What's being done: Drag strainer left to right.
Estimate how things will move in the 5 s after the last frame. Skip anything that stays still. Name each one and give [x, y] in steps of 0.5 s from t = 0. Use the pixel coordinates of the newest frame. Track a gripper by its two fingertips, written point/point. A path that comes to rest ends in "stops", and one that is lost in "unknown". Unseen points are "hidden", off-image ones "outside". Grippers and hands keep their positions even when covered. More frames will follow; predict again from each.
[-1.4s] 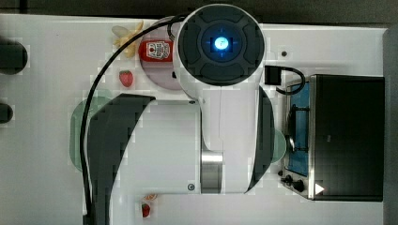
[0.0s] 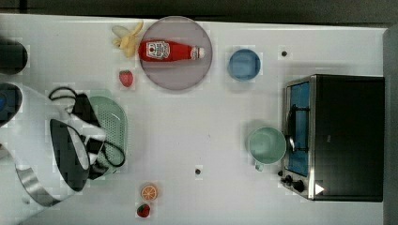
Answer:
green oval strainer: [99, 135] [99, 135] [99, 135] [99, 135] [107, 133] [127, 132] [157, 132] [174, 133] [191, 133] [207, 134] [215, 134]
gripper: [98, 165]/[87, 136] [75, 160]/[69, 131] [98, 150]/[96, 124] [120, 150]/[120, 126] [128, 147]/[129, 122] [141, 145]/[143, 120] [172, 143]/[175, 119] [202, 145]/[203, 120] [211, 146]/[212, 122] [225, 145]/[226, 120] [226, 154]/[220, 128]

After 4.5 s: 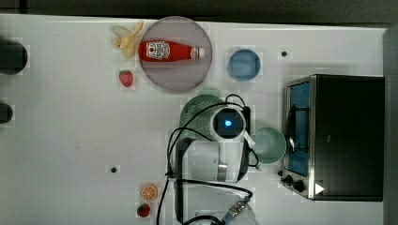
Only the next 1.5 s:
green oval strainer: [207, 134] [215, 134] stops
gripper: [224, 145]/[225, 120] [226, 154]/[221, 128] [229, 131]/[208, 101] [241, 145]/[212, 108]

